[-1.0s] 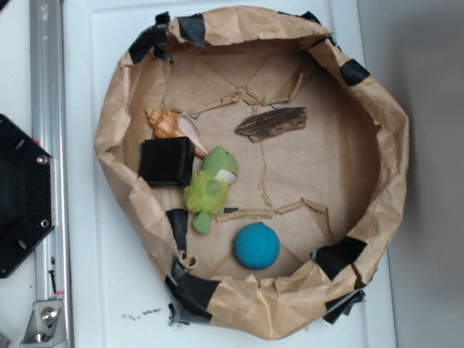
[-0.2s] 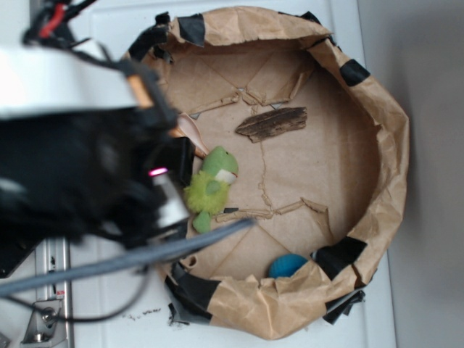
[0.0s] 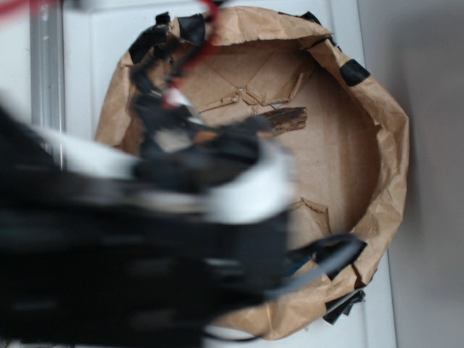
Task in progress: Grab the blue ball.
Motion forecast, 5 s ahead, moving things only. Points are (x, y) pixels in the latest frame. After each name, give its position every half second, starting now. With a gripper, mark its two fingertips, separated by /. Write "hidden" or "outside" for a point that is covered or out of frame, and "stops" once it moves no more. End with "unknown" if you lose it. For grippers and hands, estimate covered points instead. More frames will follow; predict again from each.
blue ball: (294, 275) (295, 275) (297, 276) (300, 281) hidden (284, 275) (298, 275) (297, 276) (289, 271) (274, 256) (260, 241)
black box: hidden (167, 162) (167, 162) (167, 162) (167, 162) (167, 162) (167, 162) (170, 164) (175, 166) stops
robot's right gripper: (189, 108)/(243, 183) (254, 159)/(318, 194) (228, 215)/(299, 227) (240, 254)/(292, 263) (247, 249)/(281, 256) (237, 183)/(307, 189) (252, 169)/(325, 170) (259, 255)/(327, 265) (272, 261)/(317, 268) (269, 182)/(291, 187) (247, 74)/(274, 85)

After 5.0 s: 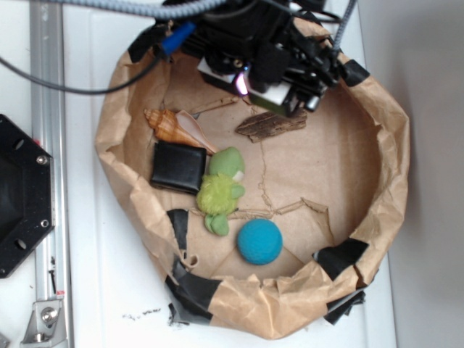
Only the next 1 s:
blue ball: (260, 241) (259, 252) (259, 262)
robot's right gripper: (247, 74)/(274, 85) (243, 147)/(306, 167) (238, 231)/(300, 249)

